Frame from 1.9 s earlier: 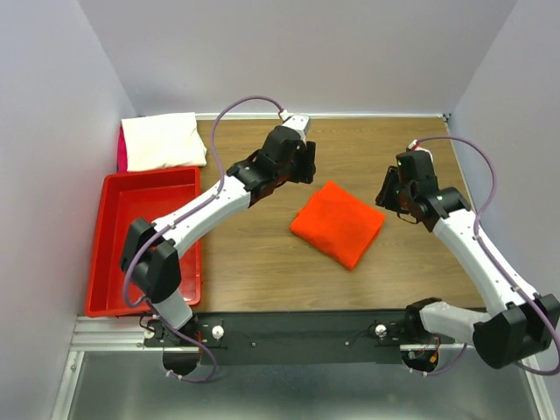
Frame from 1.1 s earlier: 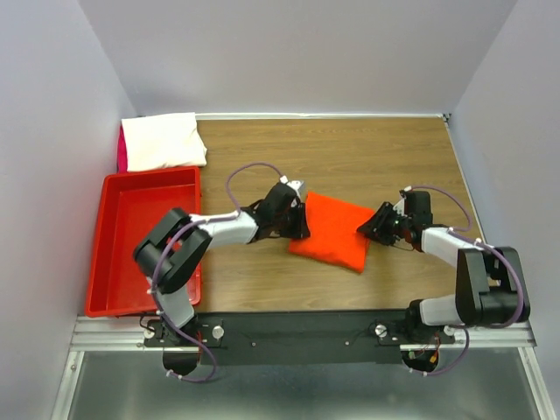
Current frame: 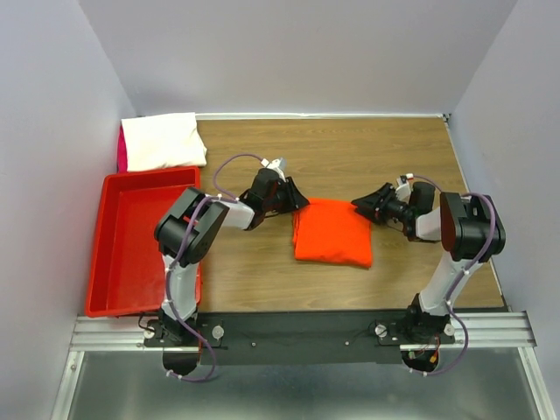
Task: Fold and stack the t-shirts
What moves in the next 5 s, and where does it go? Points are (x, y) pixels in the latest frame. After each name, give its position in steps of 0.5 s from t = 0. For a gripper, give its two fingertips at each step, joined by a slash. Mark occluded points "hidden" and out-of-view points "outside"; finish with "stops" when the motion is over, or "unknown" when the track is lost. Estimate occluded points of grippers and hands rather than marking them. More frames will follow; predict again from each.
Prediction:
folded orange t-shirt: (333, 232) (333, 232) (330, 233) (330, 233) (326, 229) (325, 228) (325, 228) (326, 228) (327, 227) (320, 231) (318, 233)
robot's left gripper: (302, 202)/(308, 200) (319, 220)/(326, 221) (296, 260)/(302, 257) (270, 215)/(288, 211) (225, 190)/(251, 186) (211, 199)/(238, 195) (213, 198)/(239, 194) (216, 199)/(241, 196) (239, 213)/(262, 209) (277, 224)/(297, 217) (285, 242)/(304, 233)
robot's right gripper: (352, 202)/(356, 209) (352, 222)/(354, 229) (351, 243)/(353, 253) (322, 236)/(327, 245) (317, 237)/(320, 246) (277, 222)/(295, 220) (274, 250)/(289, 243) (283, 255)/(294, 249) (297, 251)/(297, 251) (294, 242)/(294, 242) (296, 246)/(296, 246)

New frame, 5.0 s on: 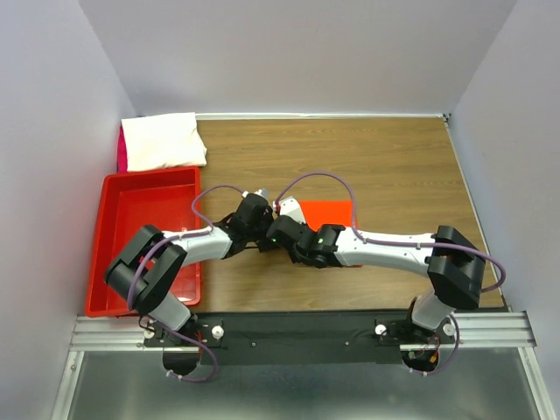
folded orange t-shirt: (318, 234) (318, 234) (318, 234) (317, 231) (303, 210) (242, 164) (210, 144) (193, 136) (167, 132) (158, 137) (155, 138)
robot's left gripper: (282, 244)/(302, 234) (276, 242)/(296, 232) (283, 244)/(302, 232) (292, 242)/(301, 235) (284, 202)/(284, 202) (238, 147)/(238, 147) (198, 126)/(198, 126) (174, 113)/(174, 113) (134, 121)/(134, 121) (105, 132)/(132, 131) (127, 118)/(160, 111)
robot's right gripper: (296, 246)/(296, 246) (295, 244)/(295, 244) (297, 243)/(297, 243) (295, 246)/(295, 246) (284, 253)/(307, 243) (345, 218)/(372, 223) (341, 225)/(369, 229) (341, 216)/(369, 220) (347, 210)/(376, 214) (351, 207)/(381, 213) (361, 190)/(392, 197)

